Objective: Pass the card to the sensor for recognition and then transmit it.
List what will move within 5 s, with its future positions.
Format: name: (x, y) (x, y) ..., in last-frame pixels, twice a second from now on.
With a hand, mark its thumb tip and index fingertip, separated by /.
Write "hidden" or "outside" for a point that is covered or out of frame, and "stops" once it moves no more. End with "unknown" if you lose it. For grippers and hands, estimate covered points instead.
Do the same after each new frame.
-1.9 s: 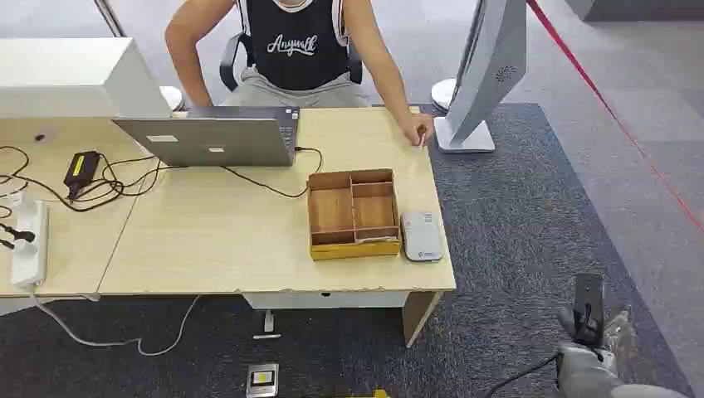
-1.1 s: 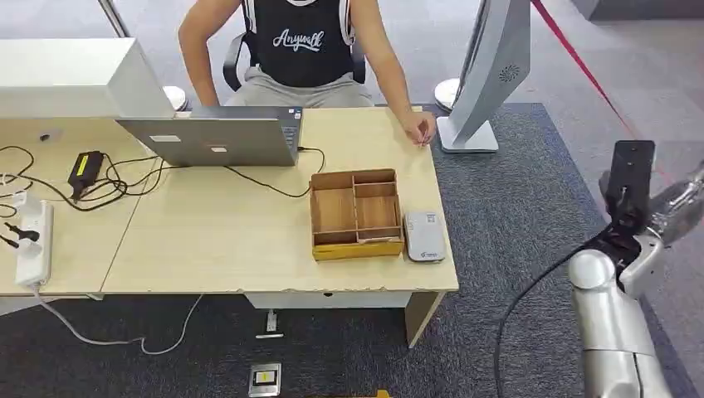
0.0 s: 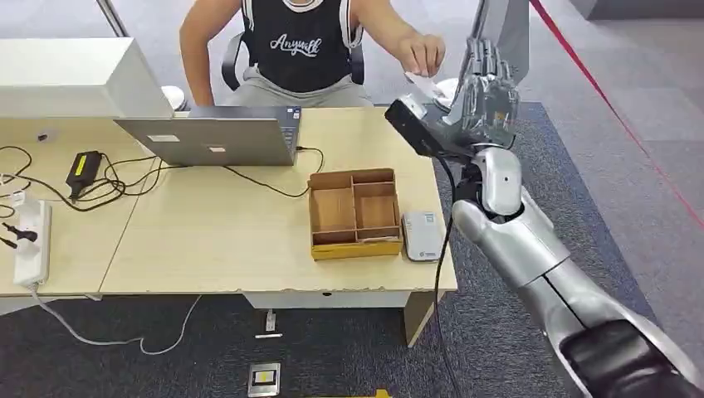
white printed ID card: (425, 86) (426, 104) (429, 114) (432, 118) (437, 133) (442, 151) (450, 180) (454, 206) (450, 221) (431, 225) (420, 224)
right robot hand: (432, 102)/(471, 38) (427, 115)/(457, 46) (429, 114)/(450, 61) (435, 103)/(446, 82) (441, 116)/(448, 101) (447, 135)/(452, 120) (454, 167)/(459, 151) (459, 195)/(467, 179) (455, 211)/(465, 195) (439, 221)/(447, 208) (429, 225)/(435, 213)
human hand on the right: (411, 70)/(425, 75) (411, 91)/(423, 94) (413, 105)/(424, 109) (417, 116)/(426, 120) (404, 128)/(413, 132) (386, 141)/(396, 144) (376, 148)/(386, 151) stops

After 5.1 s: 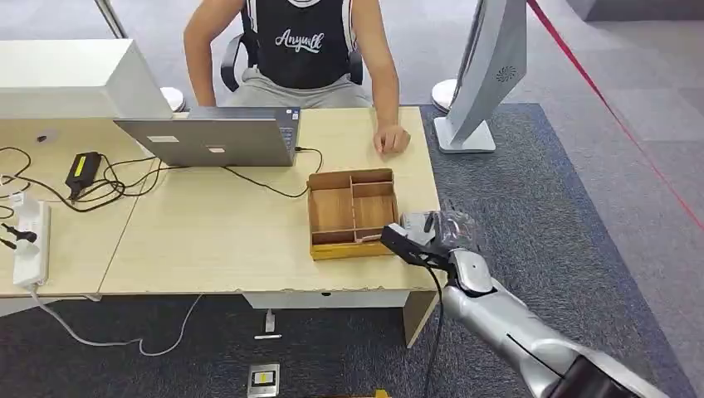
white printed ID card: (418, 224) (417, 223) (438, 195) (464, 159) (425, 140) (385, 121) (377, 126) (352, 145) (325, 164) (346, 157) (379, 142)
right robot hand: (427, 225)/(433, 213) (428, 223)/(434, 211) (446, 191)/(454, 177) (469, 152)/(477, 135) (427, 129)/(434, 110) (385, 106)/(390, 84) (379, 111)/(386, 88) (370, 120)/(388, 80) (361, 128)/(389, 70) (354, 163)/(378, 100) (348, 204)/(365, 140)
human hand on the right: (377, 150)/(387, 152) (377, 150)/(387, 153) (387, 131)/(399, 133) (399, 106)/(414, 109) (385, 112)/(400, 116) (371, 119)/(386, 123) (372, 129)/(385, 129) (355, 147)/(367, 151) (337, 166)/(348, 175) (354, 153)/(368, 161) (380, 133)/(397, 139)

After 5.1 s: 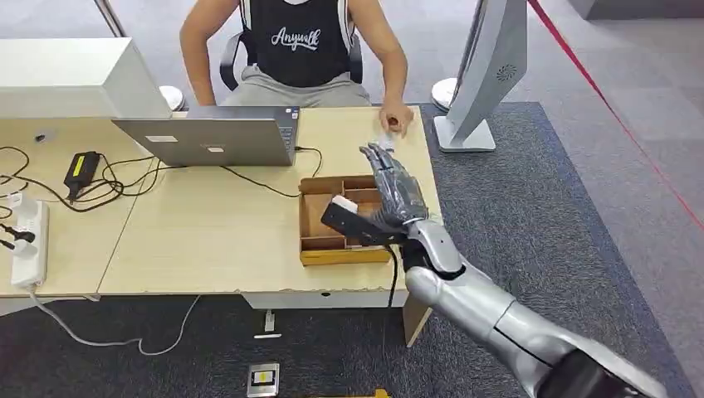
right robot hand: (347, 212)/(362, 148) (337, 275)/(337, 201) (337, 281)/(337, 209) (345, 275)/(344, 208) (353, 269)/(351, 206) (360, 272)/(354, 213) (363, 275)/(356, 218) (365, 275)/(357, 219) (366, 273)/(360, 218) (367, 265)/(362, 219) (368, 250)/(367, 235)

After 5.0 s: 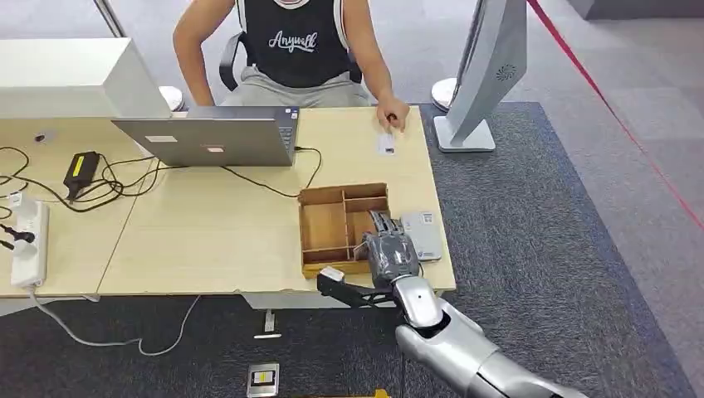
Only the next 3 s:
thin pale card: (363, 246) (361, 247) (362, 246) (374, 207) (376, 158) (358, 117) (354, 89)
right robot hand: (368, 250)/(367, 235) (366, 251)/(364, 236) (367, 250)/(366, 235) (376, 195)/(379, 180) (374, 144)/(380, 128) (358, 105)/(364, 89) (356, 79)/(363, 60)
human hand on the right: (386, 129)/(403, 131) (386, 129)/(401, 131) (378, 132)/(388, 135) (376, 126)/(388, 131) (363, 98)/(374, 107) (345, 79)/(353, 98) (354, 101)/(364, 102)

